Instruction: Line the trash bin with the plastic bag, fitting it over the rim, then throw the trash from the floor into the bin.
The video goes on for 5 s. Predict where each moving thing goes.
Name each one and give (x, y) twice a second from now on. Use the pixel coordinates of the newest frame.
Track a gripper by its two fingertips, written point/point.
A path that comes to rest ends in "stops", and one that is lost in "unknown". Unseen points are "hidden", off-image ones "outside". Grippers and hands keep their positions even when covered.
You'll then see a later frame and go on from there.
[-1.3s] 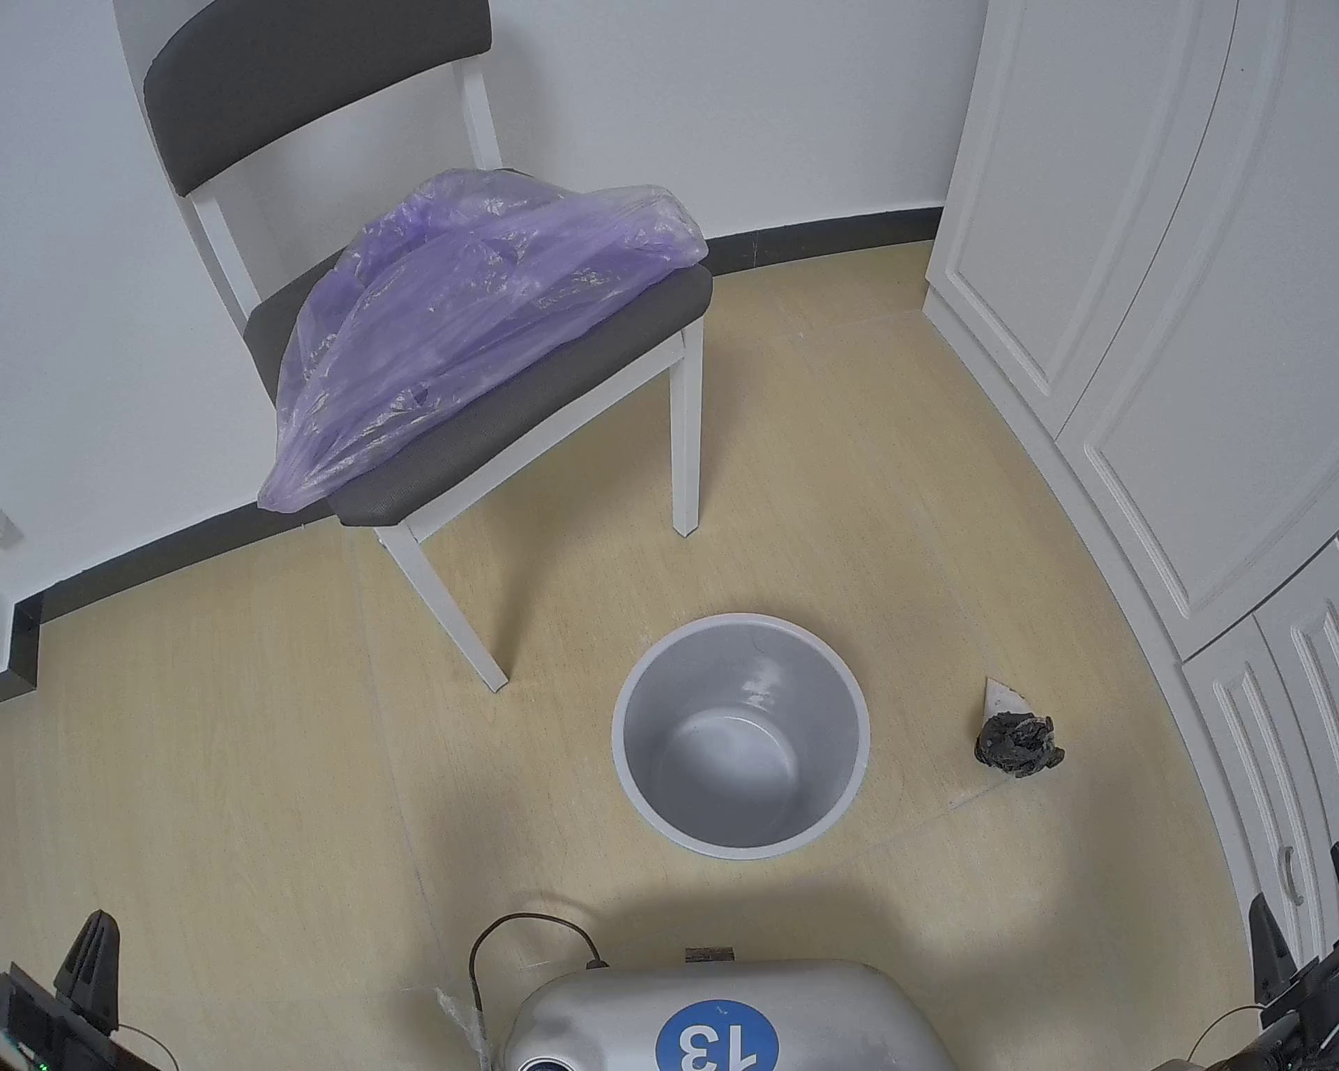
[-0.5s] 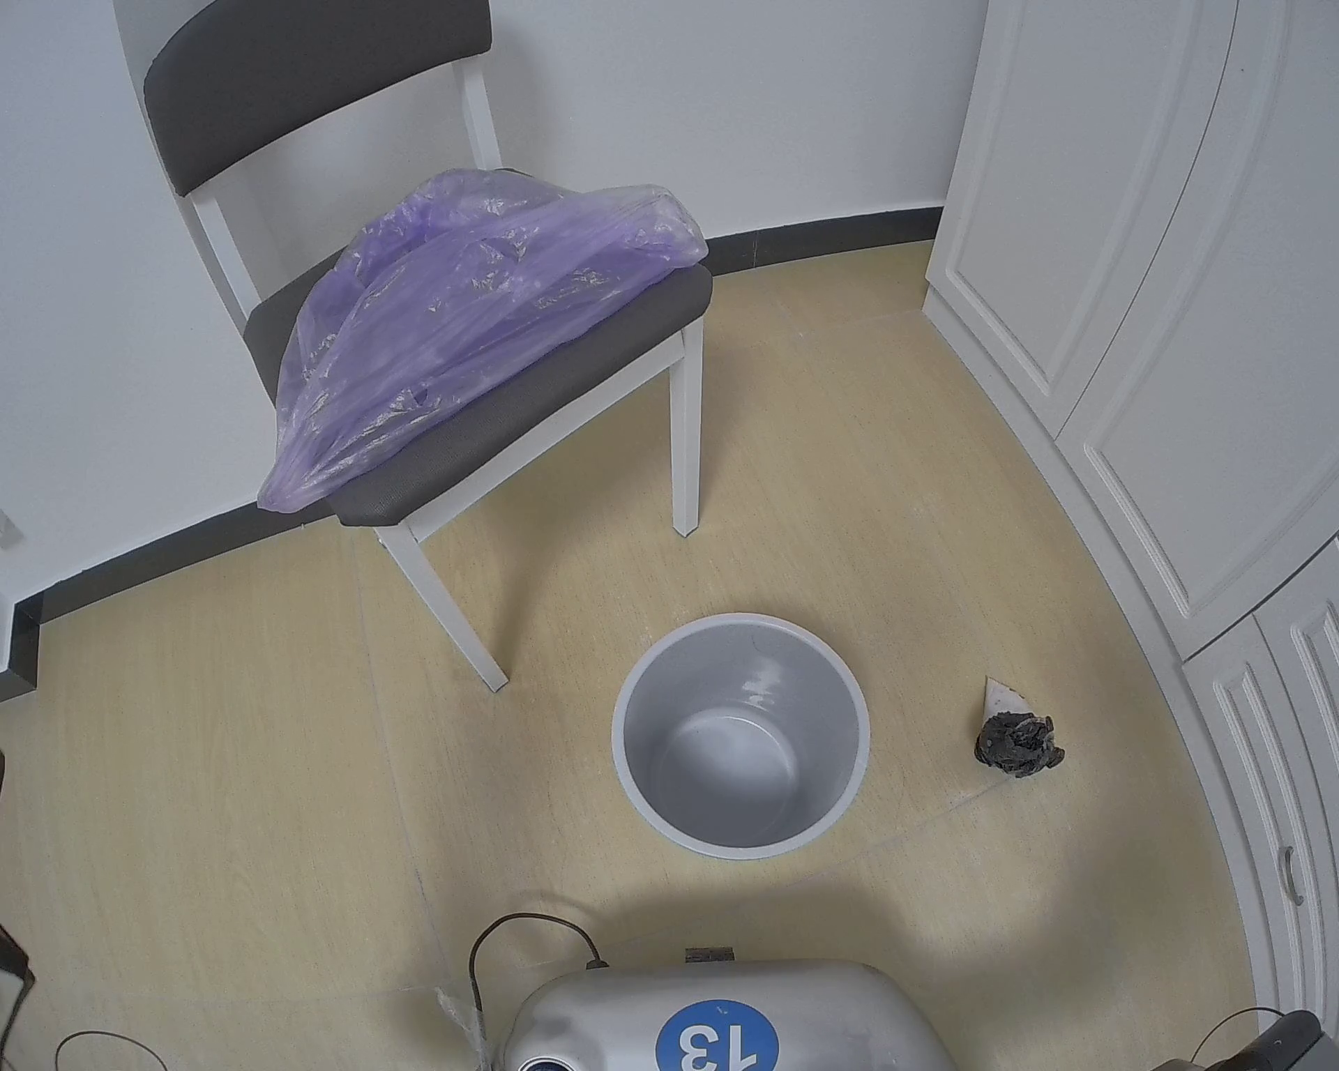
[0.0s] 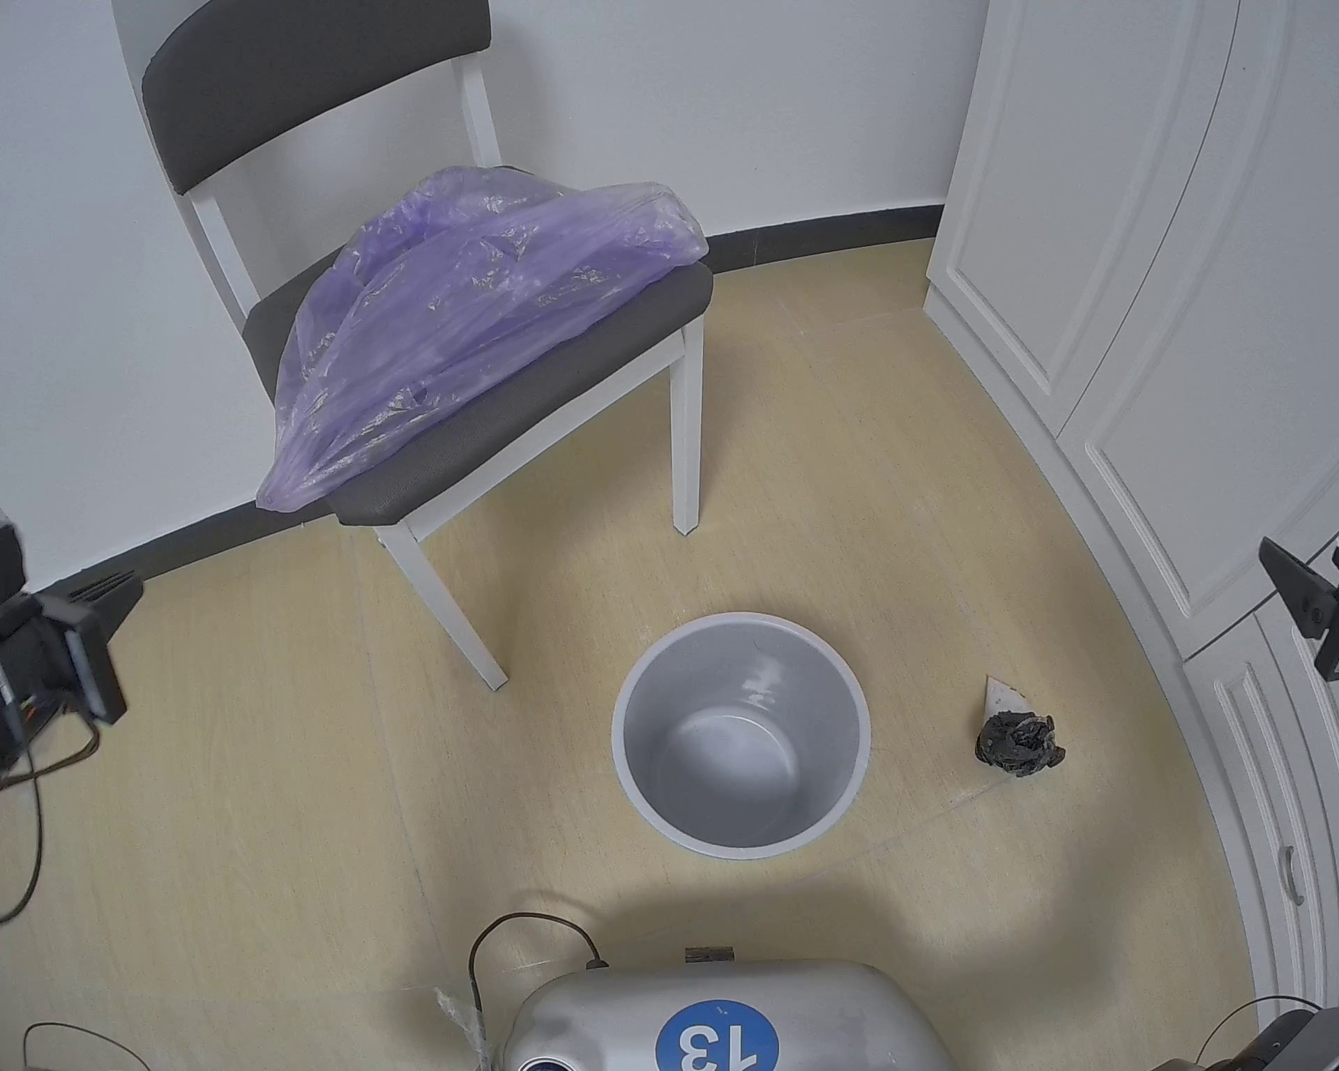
purple plastic bag: (454, 312) (454, 311) (454, 310) (454, 310) (454, 310) (454, 310) (454, 310) (460, 303) (477, 286) (495, 269) (500, 262)
robot's left gripper: (160, 574)/(165, 576) (307, 490)/(313, 492) (273, 468)/(294, 474) (214, 451)/(321, 482) (219, 439)/(324, 476) (225, 428)/(328, 465) (272, 446)/(287, 451) (283, 422)/(288, 424) (315, 336)/(321, 337) (323, 284)/(330, 286) (315, 257)/(322, 260)
robot's right gripper: (1261, 544)/(1331, 555) (1206, 542)/(1283, 555) (1200, 540)/(1276, 555) (1188, 561)/(1264, 569) (1189, 559)/(1265, 566) (1192, 555)/(1267, 563) (1194, 553)/(1268, 562) (1189, 558)/(1265, 565) (1158, 585)/(1236, 580) (1141, 613)/(1220, 599) (1142, 632)/(1221, 614)

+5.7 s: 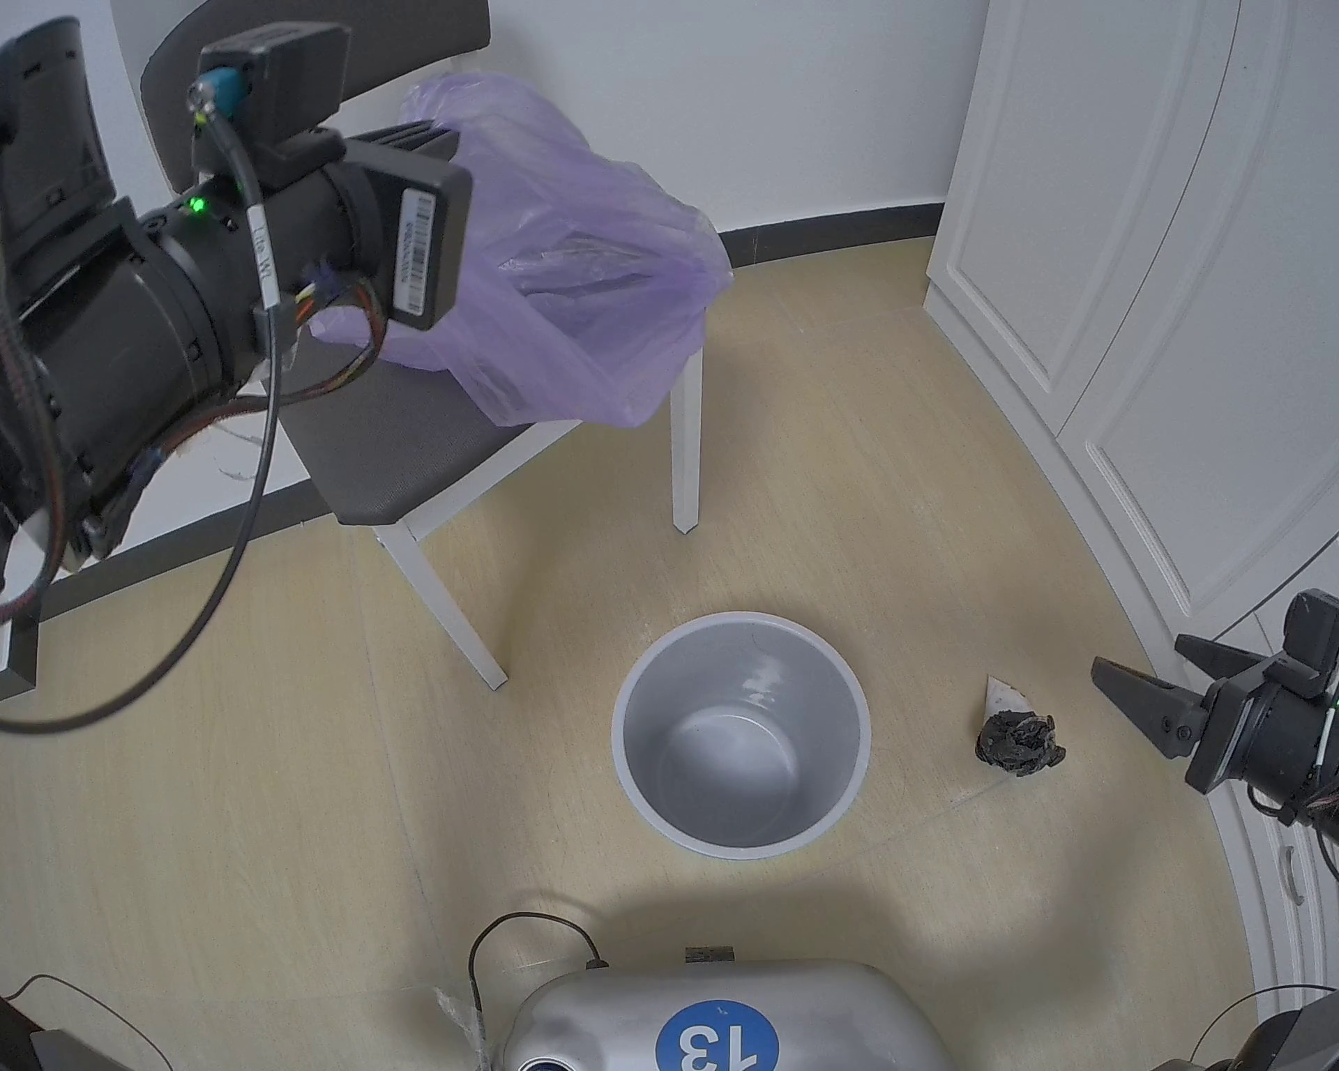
purple plastic bag: (544, 261) (636, 345) (728, 429) (703, 422) (638, 387) (659, 377) (701, 408) (701, 415) (711, 404) (727, 380) (752, 374)
robot's left gripper: (475, 121)/(485, 124) outside outside outside outside outside outside outside outside outside outside
robot's right gripper: (1094, 670)/(1172, 650) (1019, 667)/(1096, 668) (1036, 592)/(1108, 612) (1095, 585)/(1144, 600) (1004, 582)/(1072, 623) (950, 530)/(1021, 595) (946, 547)/(1021, 607) (941, 590)/(1011, 645) (925, 586)/(967, 652) (912, 629)/(951, 685) (946, 577)/(975, 638)

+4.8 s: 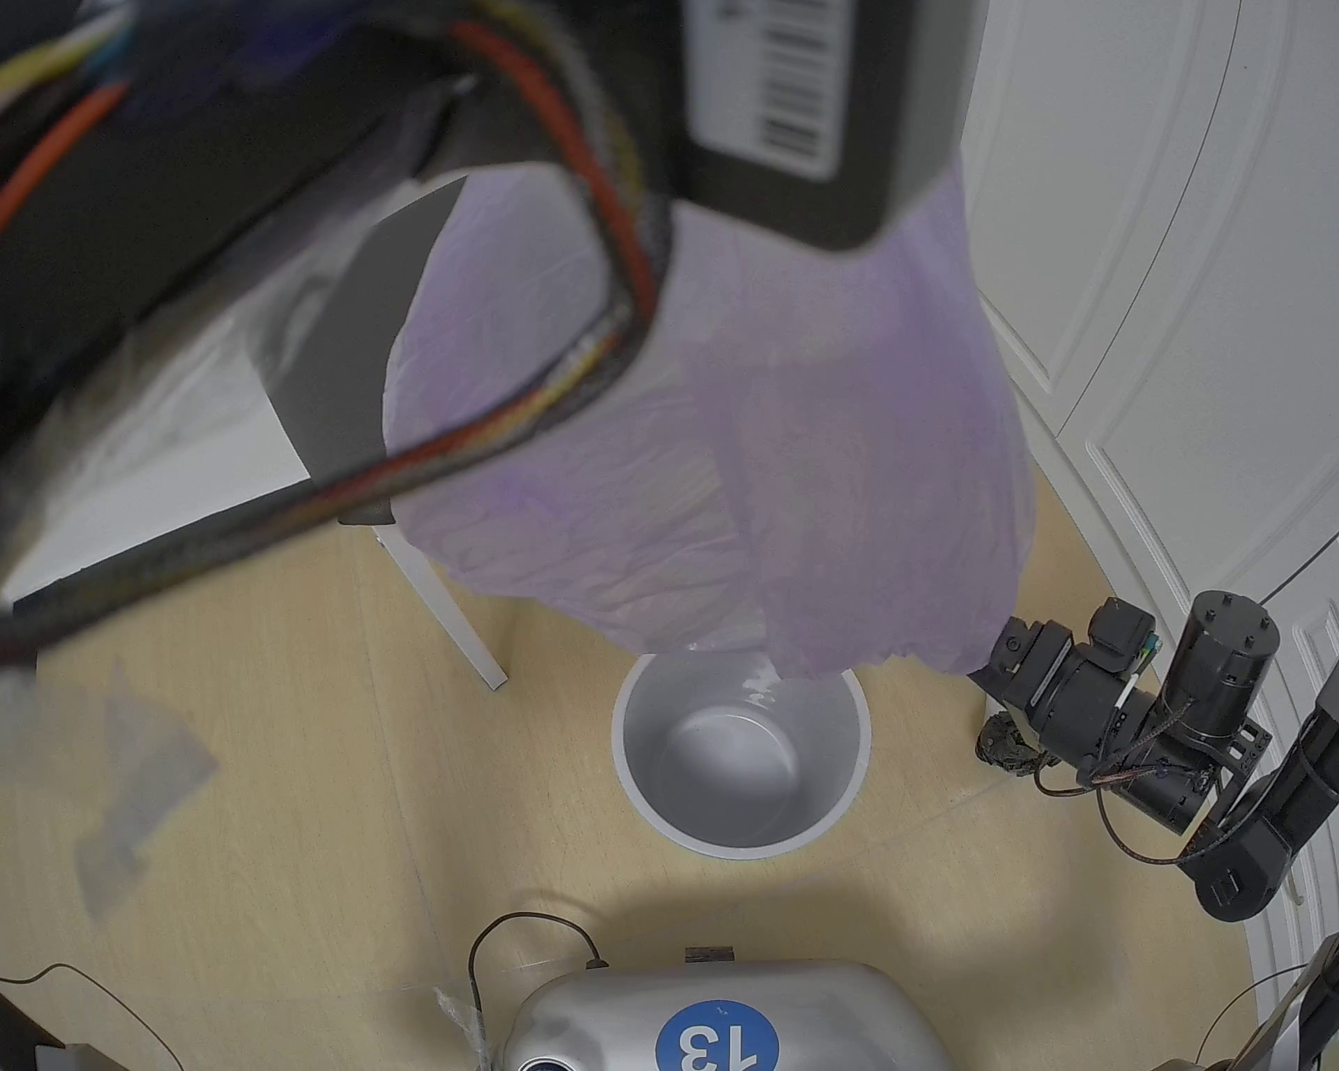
purple plastic bag: (736, 366) (774, 387) (795, 387) (808, 492) (820, 596) (806, 615) (789, 623) (806, 715) (810, 723) stops
robot's left gripper: outside outside outside (719, 115)/(736, 122) (642, 304)/(654, 313) (564, 383)/(575, 390) (484, 465)/(492, 470) (648, 528)/(657, 534) (766, 532)/(775, 537) (742, 536)/(751, 538) (758, 570)/(766, 572)
robot's right gripper: (931, 594)/(964, 654) (957, 555)/(985, 618) (975, 575)/(994, 607) (999, 599)/(1001, 600) (1027, 655)/(1030, 654) (1049, 669)/(1053, 667) (1035, 659)/(1039, 657) (952, 596)/(956, 593) (920, 655)/(924, 651) (918, 661)/(922, 659) (912, 670)/(915, 668)

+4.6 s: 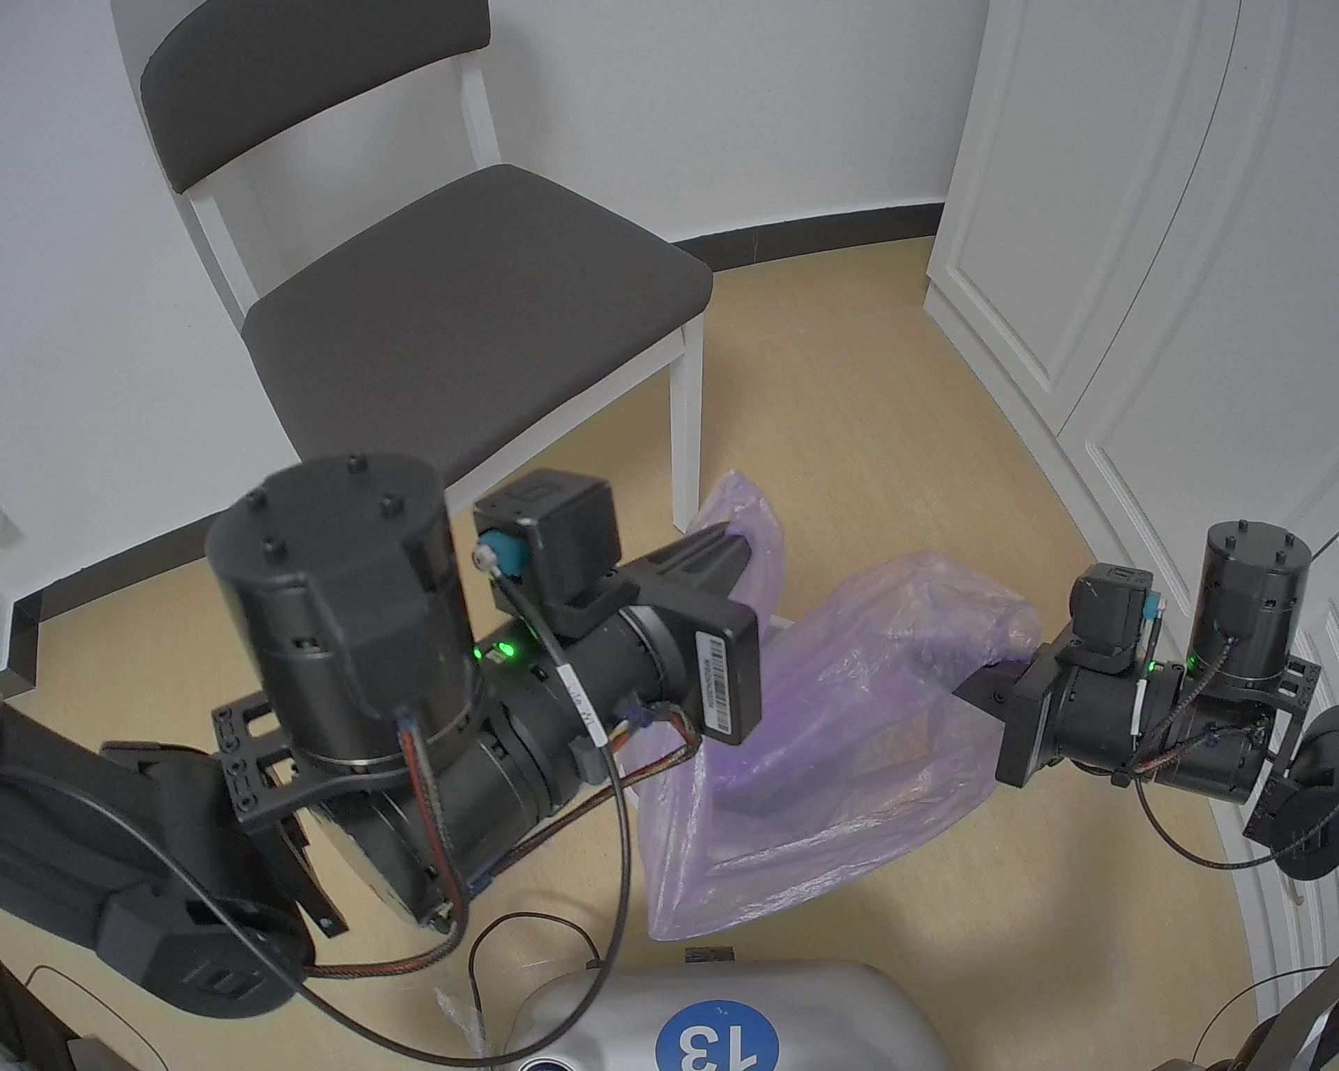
purple plastic bag: (816, 732) (813, 729) (809, 725) (806, 722) (792, 744) (779, 760) (772, 756) (766, 769) (767, 783) (764, 788) (763, 798)
robot's left gripper: (748, 552)/(757, 554) (756, 582)/(764, 584) (739, 572)/(746, 574) (711, 579)/(716, 580) (653, 618)/(658, 619) (556, 727)/(561, 728) (568, 673)/(574, 675) (588, 704)/(593, 706) (574, 750)/(578, 752) (574, 743)/(578, 744) (576, 711)/(581, 713)
robot's right gripper: (918, 660)/(921, 657) (912, 674)/(915, 672) (908, 677)/(912, 676) (894, 670)/(898, 668) (902, 696)/(905, 696) (942, 690)/(945, 688) (922, 673)/(925, 671) (909, 736)/(912, 734) (912, 751)/(915, 749) (916, 784)/(919, 781) (918, 812)/(921, 809)

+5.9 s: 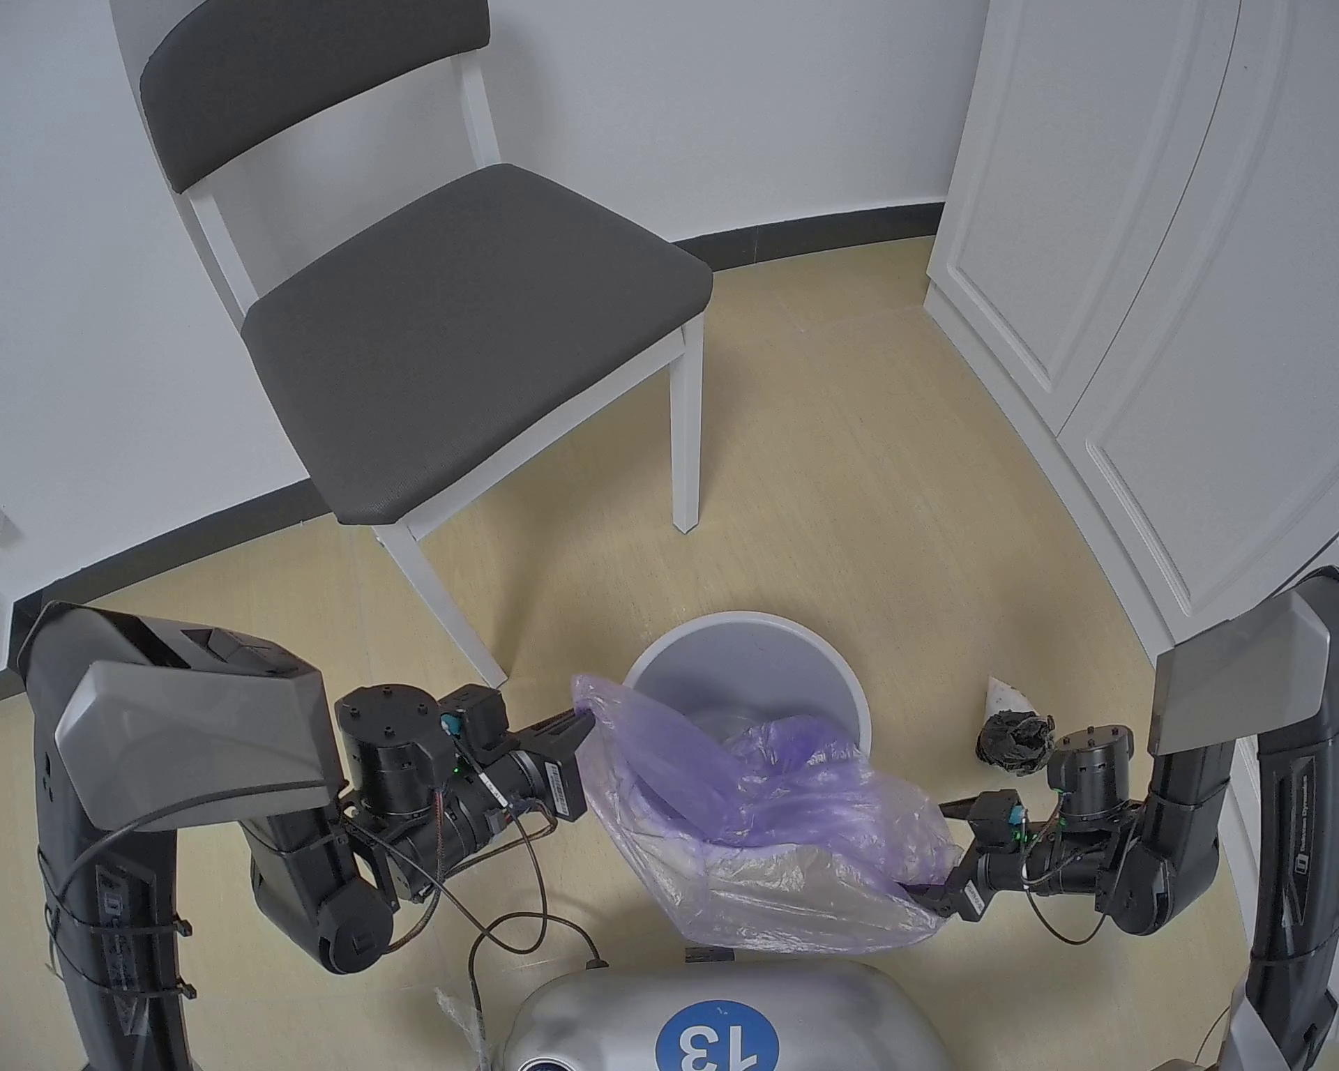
purple plastic bag: (759, 828) (763, 827) (767, 825) (769, 824) (767, 823) (763, 817) (757, 807) (769, 778) (780, 749) (780, 728) (766, 732)
robot's left gripper: (592, 721)/(596, 723) (593, 726)/(598, 728) (594, 735)/(599, 736) (586, 738)/(591, 739) (519, 724)/(611, 736) (517, 724)/(609, 736) (519, 724)/(612, 737) (522, 723)/(615, 736) (519, 720)/(612, 732) stops
robot's right gripper: (888, 885)/(937, 810) (932, 851)/(988, 763) (834, 800)/(899, 714) (728, 775)/(804, 688) (708, 801)/(771, 711) (710, 777)/(729, 750) (726, 727)/(729, 723) (752, 626)/(755, 622) (767, 576)/(770, 573) (757, 550)/(768, 541) (721, 562)/(801, 503)

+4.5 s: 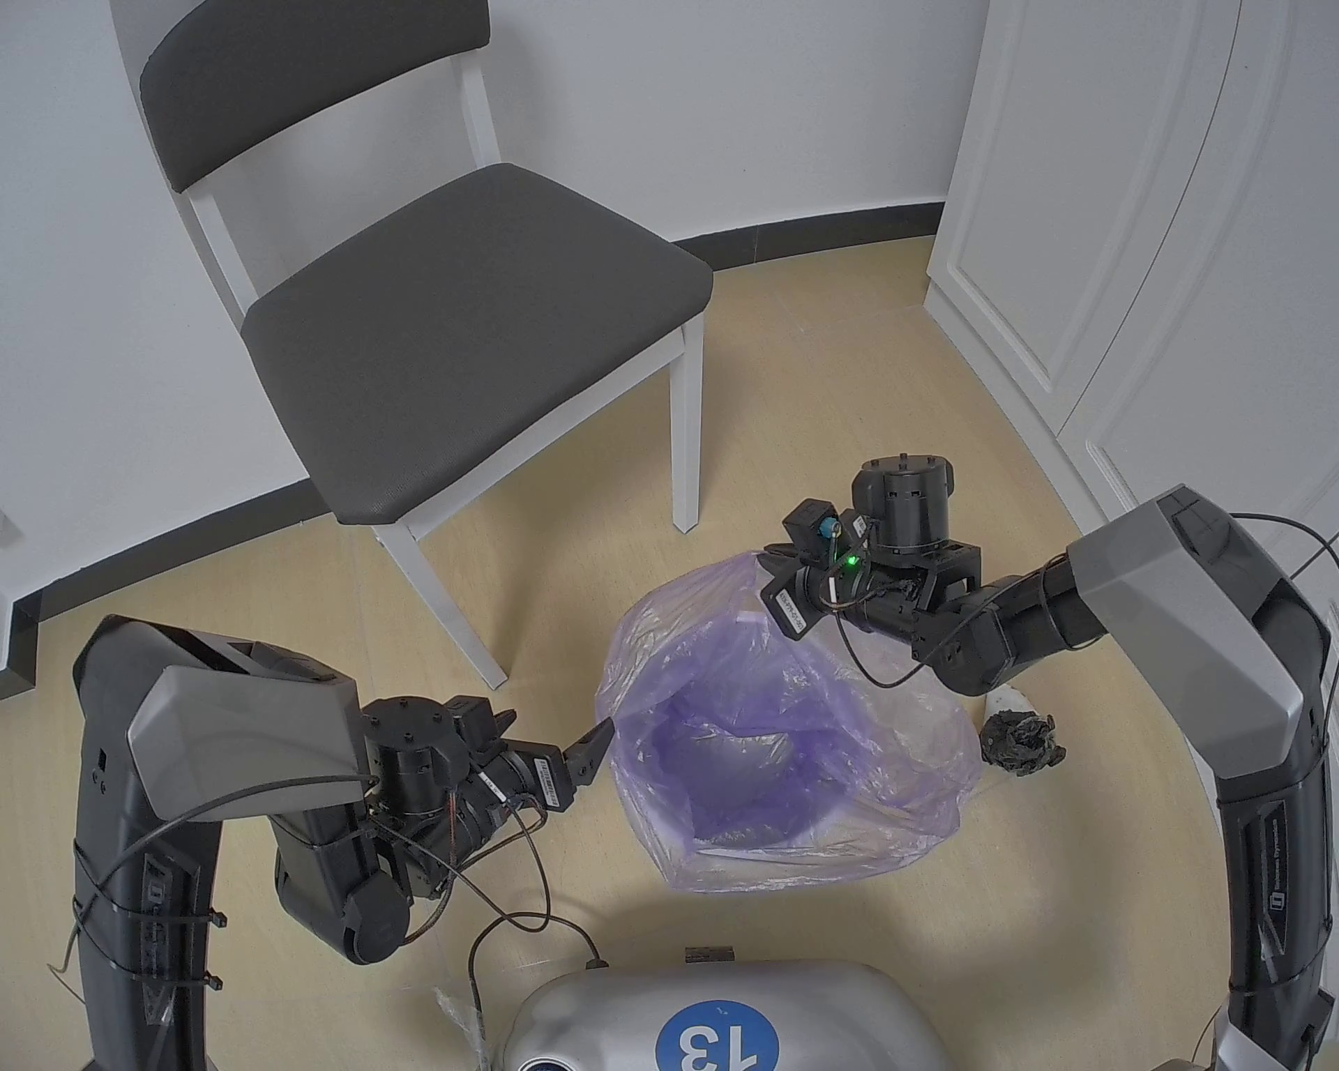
robot's left gripper: (519, 718)/(611, 730) (519, 711)/(613, 724) (523, 654)/(622, 679) (544, 602)/(644, 629) (519, 601)/(616, 622) (543, 606)/(642, 630) (572, 642)/(671, 671) (532, 627)/(629, 649) (538, 607)/(633, 623) (530, 636)/(621, 652) (517, 627)/(613, 641)
robot's right gripper: (757, 550)/(768, 541) (721, 562)/(801, 503) (775, 616)/(858, 556) (819, 670)/(905, 611) (848, 656)/(932, 606) (840, 636)/(926, 593) (842, 638)/(928, 595) (856, 619)/(940, 580) (848, 628)/(931, 592) (852, 647)/(931, 615) (868, 621)/(950, 590)

